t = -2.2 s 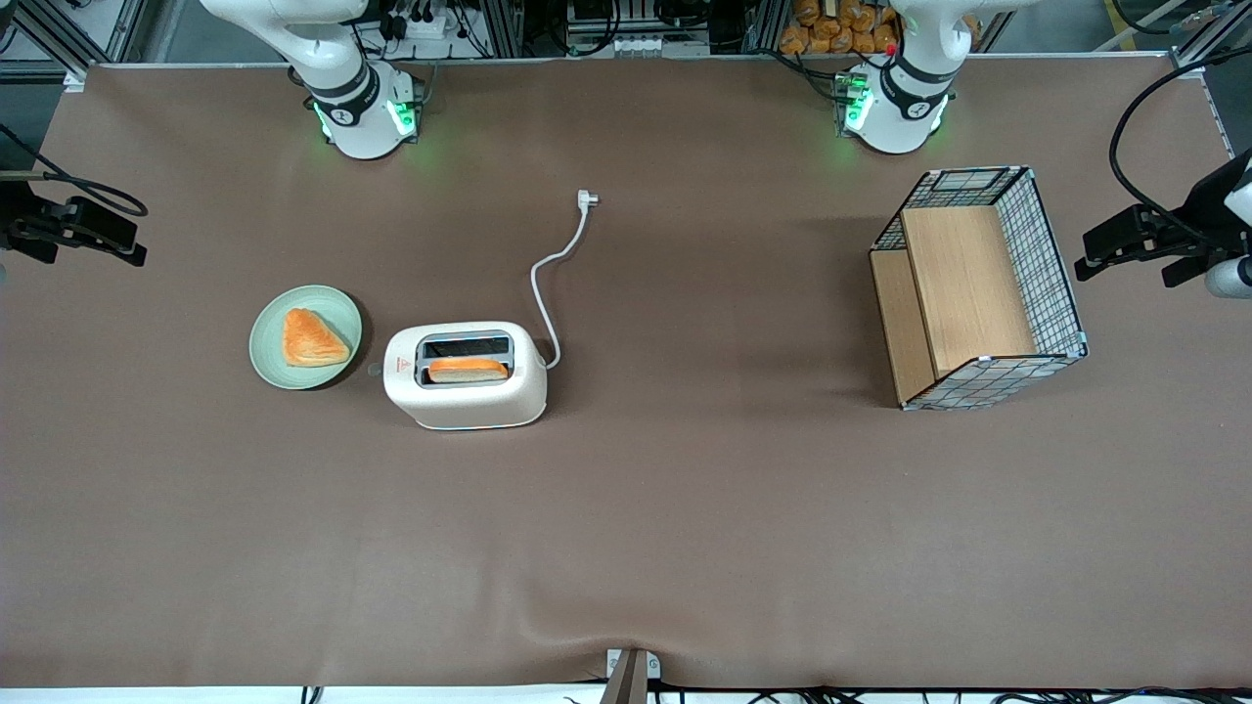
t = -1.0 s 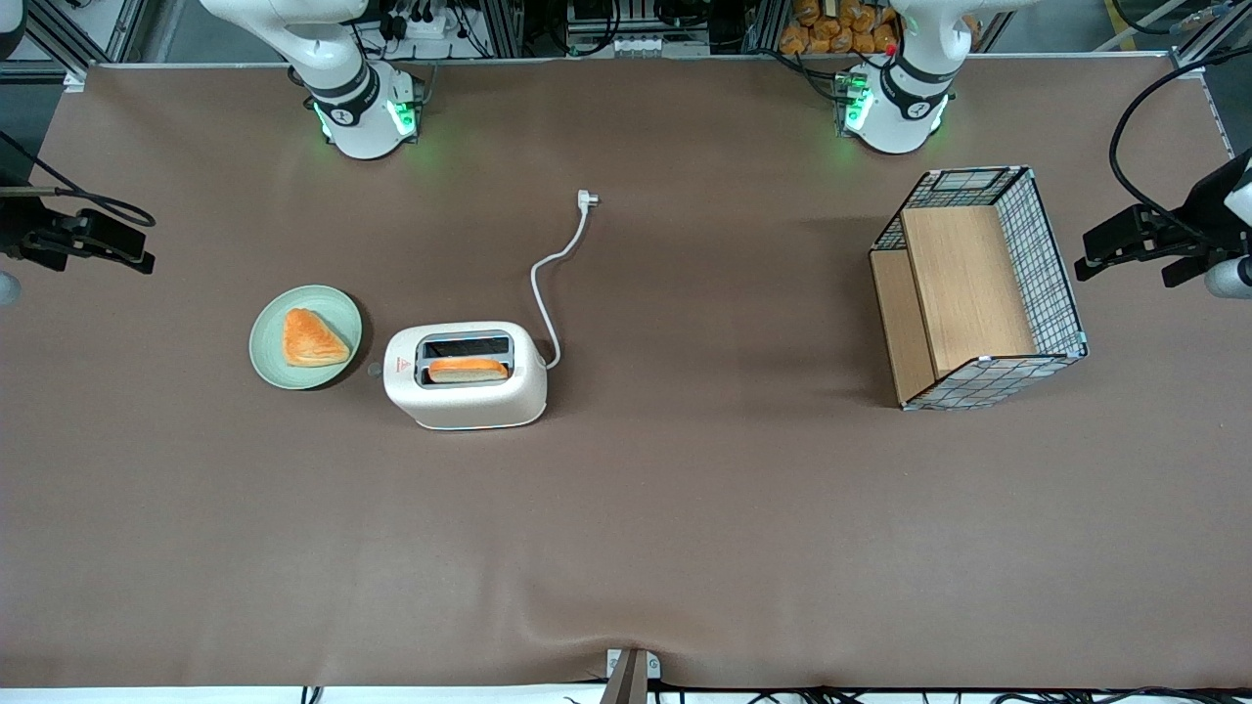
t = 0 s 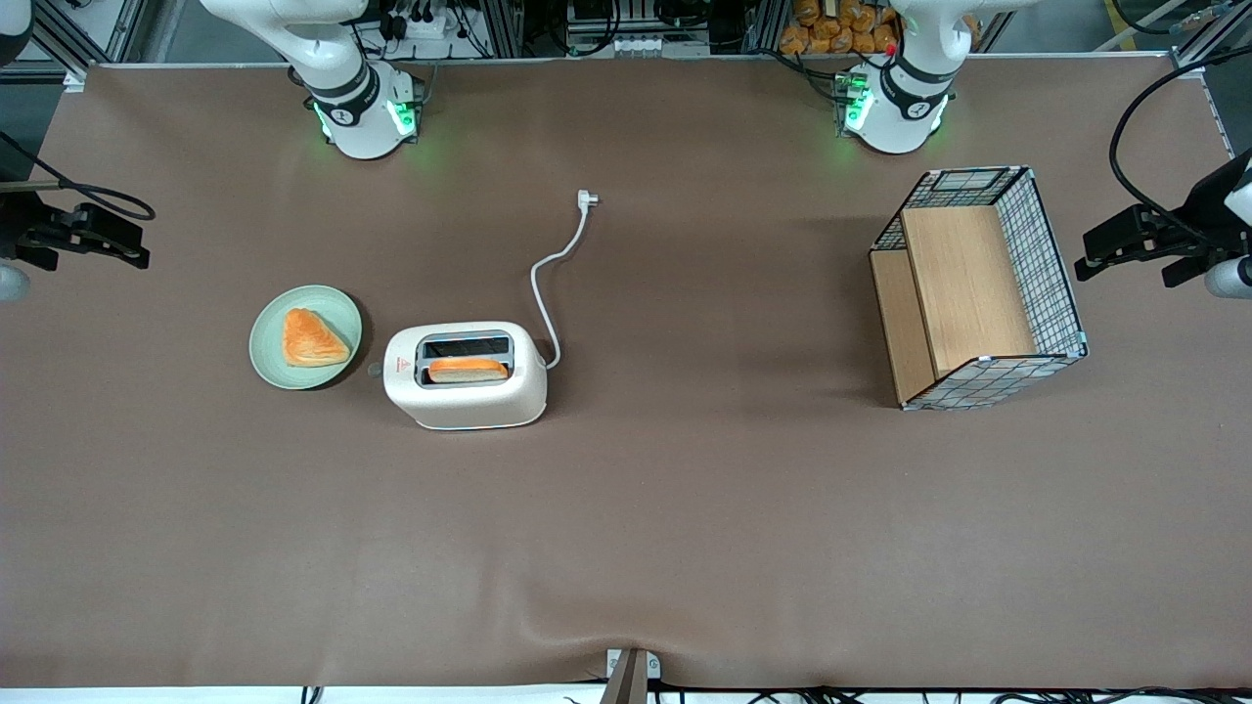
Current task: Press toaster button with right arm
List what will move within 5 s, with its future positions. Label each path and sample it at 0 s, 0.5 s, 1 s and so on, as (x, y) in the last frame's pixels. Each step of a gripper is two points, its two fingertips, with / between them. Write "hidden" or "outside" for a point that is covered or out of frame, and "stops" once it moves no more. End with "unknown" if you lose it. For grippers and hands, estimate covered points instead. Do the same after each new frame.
gripper: (61, 263)/(144, 261) (106, 263)/(145, 261) (169, 285)/(170, 285) (249, 310)/(249, 310) (305, 335)/(306, 335) (340, 355)/(341, 355) (359, 364)/(359, 364) (366, 366)/(366, 366) (372, 367)/(372, 367) stops

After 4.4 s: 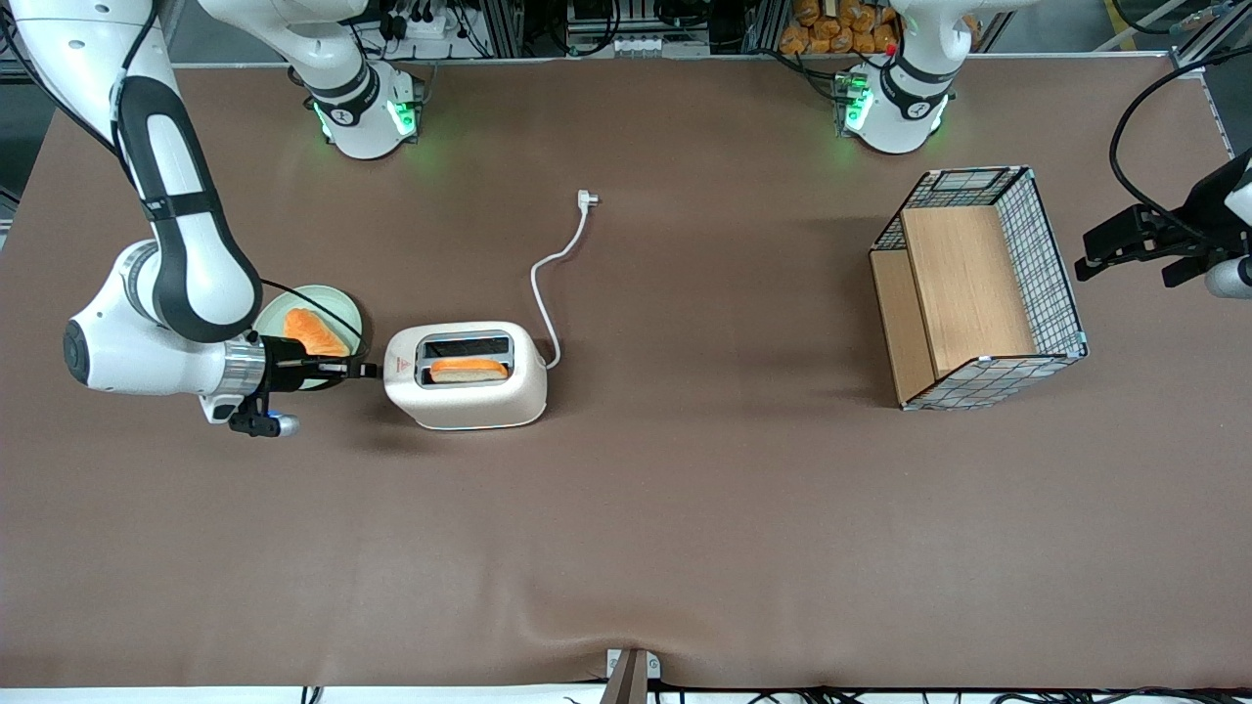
gripper: (375, 370)/(375, 370) (378, 373)/(378, 373) (382, 376)/(382, 376) (384, 378)/(384, 378) (385, 379)/(385, 379) (385, 379)/(385, 379) (385, 379)/(385, 379) (385, 379)/(385, 379) (380, 385)/(381, 385) (357, 390)/(368, 389) (304, 398)/(339, 392)

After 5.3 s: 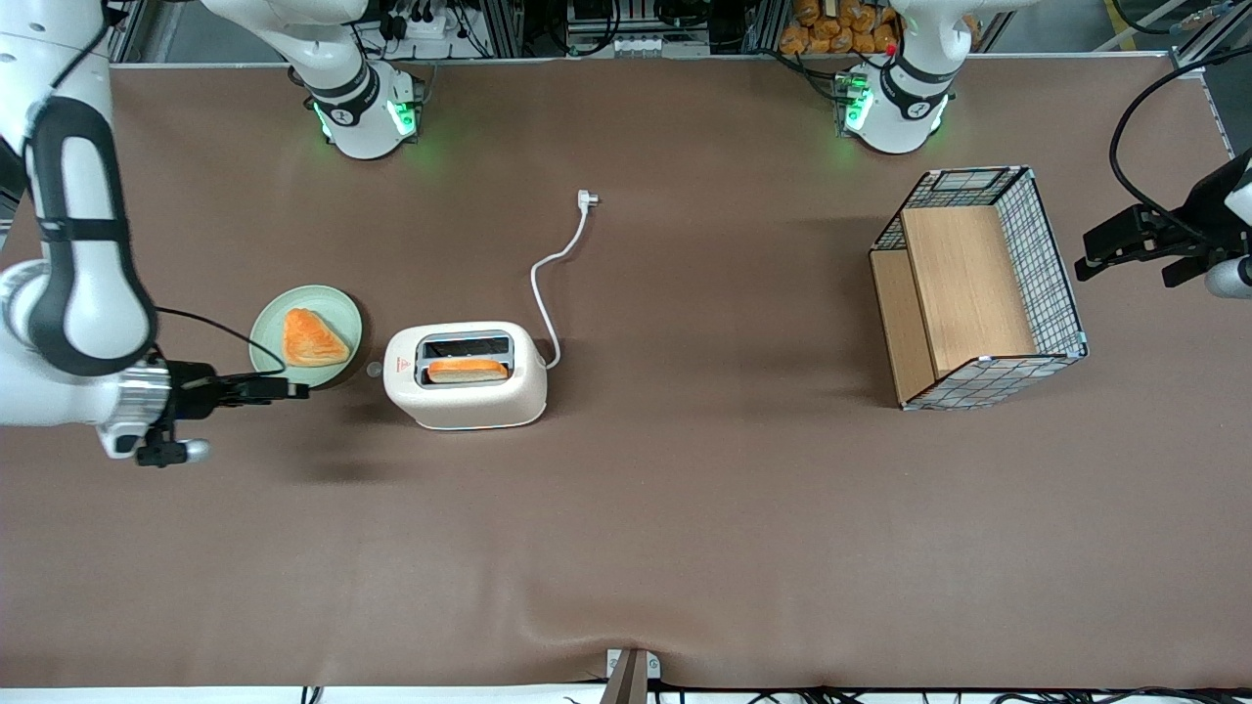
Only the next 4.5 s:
gripper: (271, 397)/(306, 391) (217, 400)/(258, 390) (166, 370)/(210, 363) (108, 322)/(170, 319) (47, 257)/(124, 261) (34, 255)/(114, 260) stops

